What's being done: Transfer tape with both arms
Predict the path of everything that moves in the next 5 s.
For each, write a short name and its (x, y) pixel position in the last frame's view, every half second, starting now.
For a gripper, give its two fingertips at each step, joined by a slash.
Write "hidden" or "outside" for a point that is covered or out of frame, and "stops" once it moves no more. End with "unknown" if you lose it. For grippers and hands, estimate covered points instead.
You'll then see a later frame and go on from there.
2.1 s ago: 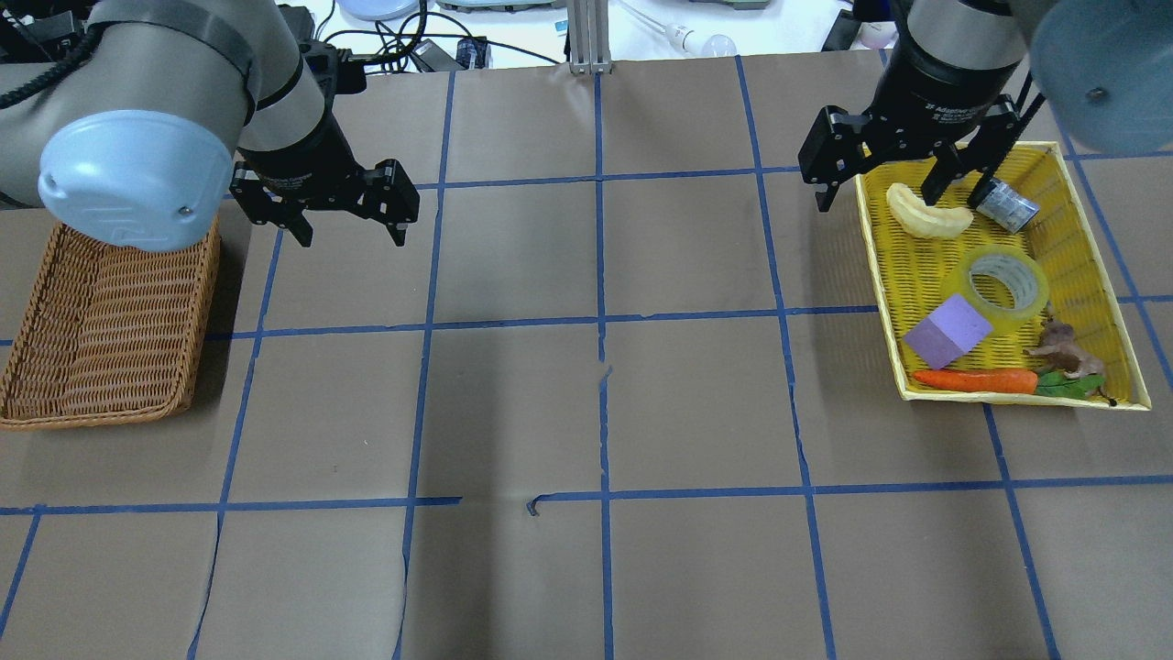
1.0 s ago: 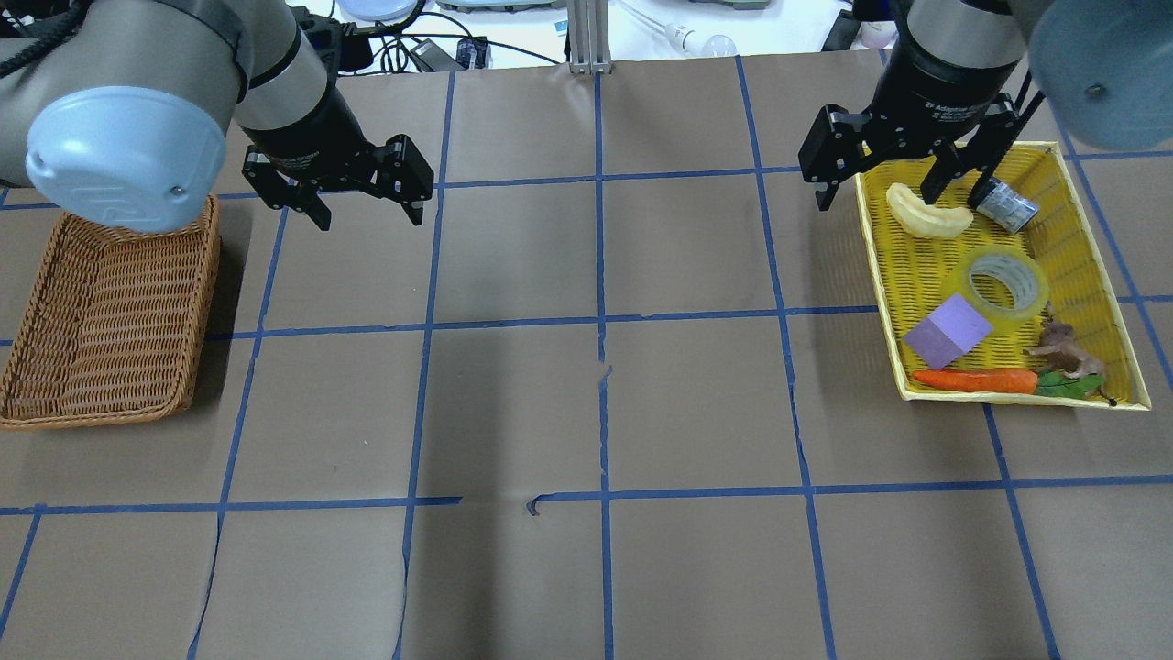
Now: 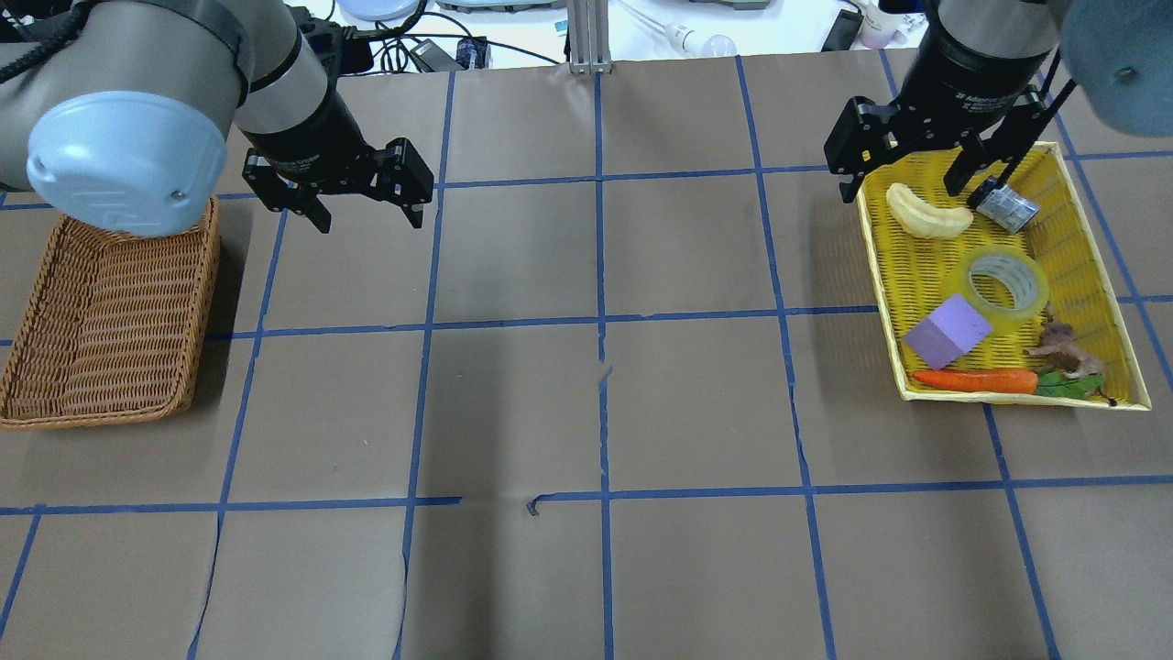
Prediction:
yellow tape roll: (1003, 288) (1003, 288) (1003, 288) (1003, 288) (1003, 288) (1003, 288) (1003, 288) (1006, 271) (965, 220) (855, 189) (708, 191)
robot's right gripper: (849, 194)/(945, 188) (897, 171)/(988, 156) (981, 185)/(1060, 168) (997, 227)/(1057, 205) (999, 247)/(1048, 218) (997, 276)/(1035, 251) (1011, 279)/(1024, 271) (1026, 253)/(1037, 245) (1009, 195)/(1021, 187) (882, 164)/(896, 158) (733, 184)/(749, 181)

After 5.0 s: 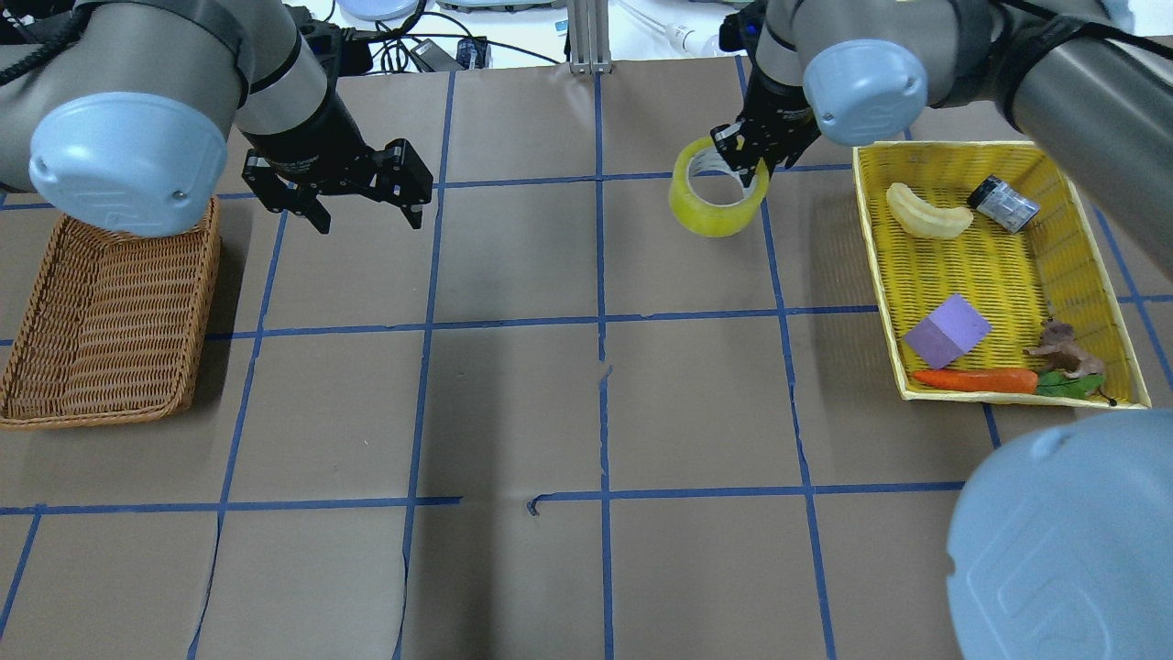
yellow tape roll: (717, 187) (623, 237) (597, 225) (597, 220) (599, 222) (599, 222) (599, 222) (599, 221) (598, 220) (597, 218) (583, 214)
robot's left gripper: (331, 227)/(414, 222) (330, 228)/(413, 223) (324, 230)/(408, 226) (324, 235)/(406, 234) (326, 234)/(407, 231) (351, 200)/(429, 197) (450, 187)/(521, 185) (515, 185)/(578, 184) (536, 201)/(594, 201) (542, 219)/(593, 220) (554, 213)/(567, 214)
robot's right gripper: (745, 180)/(760, 177) (647, 233)/(663, 231) (622, 213)/(636, 211) (624, 216)/(639, 213) (616, 184)/(676, 178) (729, 171)/(810, 164) (799, 214)/(893, 204) stops

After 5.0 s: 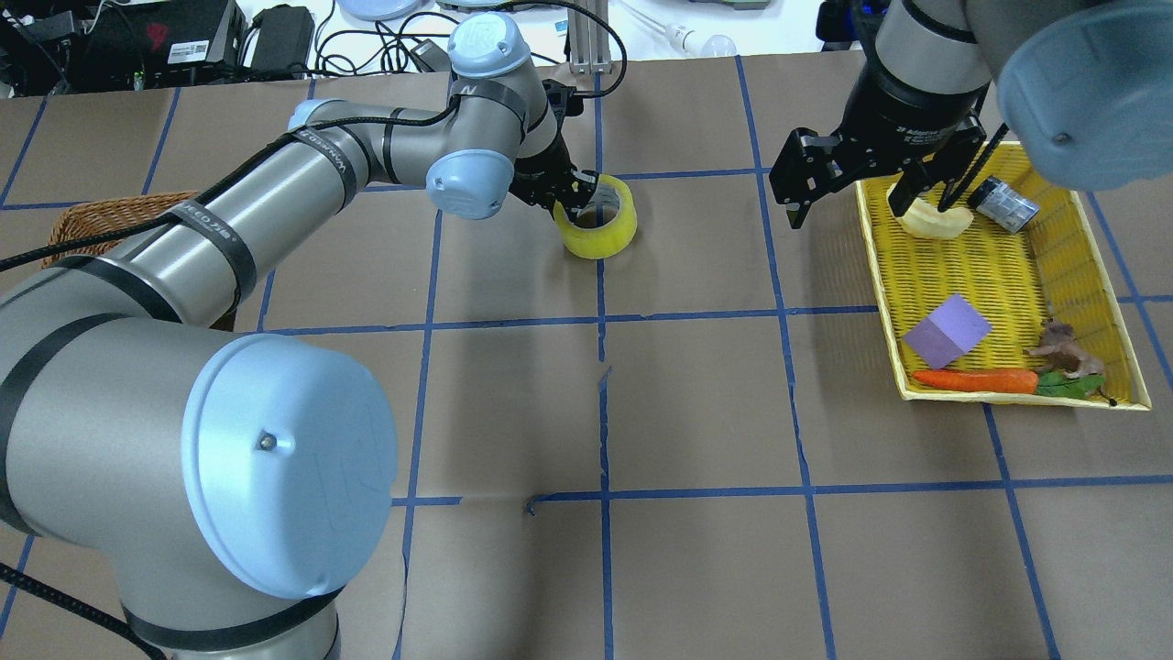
yellow tape roll: (596, 216) (460, 195) (298, 190) (174, 253) (106, 314) (119, 330) stops
robot's left gripper: (557, 215)/(570, 216) (458, 193)/(472, 193) (262, 191)/(277, 191) (95, 261)/(110, 262) (72, 317)/(86, 318) (59, 312)/(103, 315) (69, 250)/(131, 251) (190, 207)/(259, 200) (293, 218)/(374, 211) (303, 238)/(389, 233) (297, 246)/(384, 243)

